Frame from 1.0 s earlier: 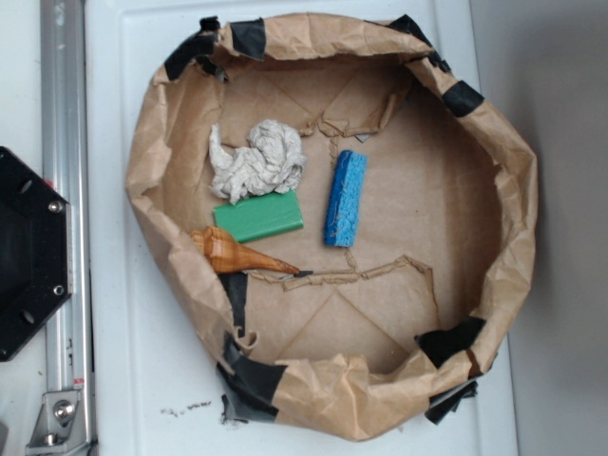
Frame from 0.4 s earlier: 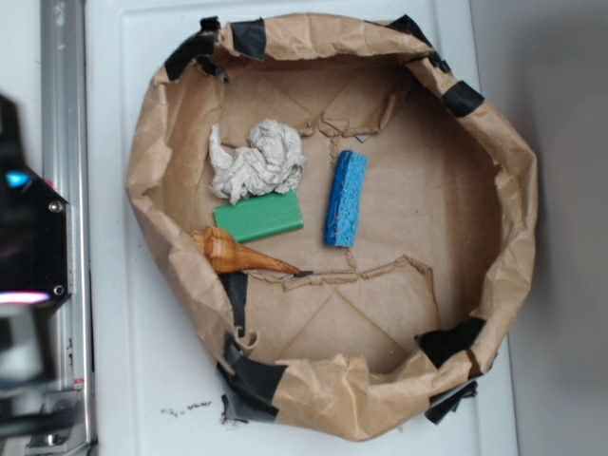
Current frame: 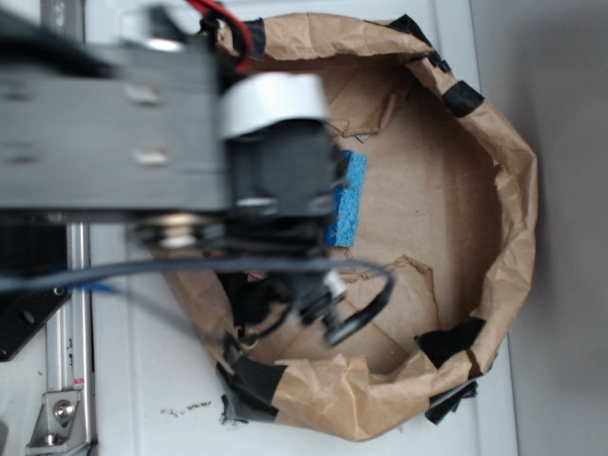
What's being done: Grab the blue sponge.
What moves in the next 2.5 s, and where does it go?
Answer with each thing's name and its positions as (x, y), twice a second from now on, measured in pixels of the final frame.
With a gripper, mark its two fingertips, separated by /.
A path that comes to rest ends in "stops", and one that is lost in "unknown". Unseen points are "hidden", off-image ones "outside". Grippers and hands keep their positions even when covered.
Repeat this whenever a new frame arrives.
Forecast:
blue sponge: (345, 199) hidden (349, 202) (353, 208) (338, 205) hidden
black robot gripper: (217, 198)/(306, 203) (291, 172)/(370, 184) (316, 193)/(380, 198) (334, 207)/(373, 201) (315, 209)/(357, 201) (275, 201)/(321, 194)

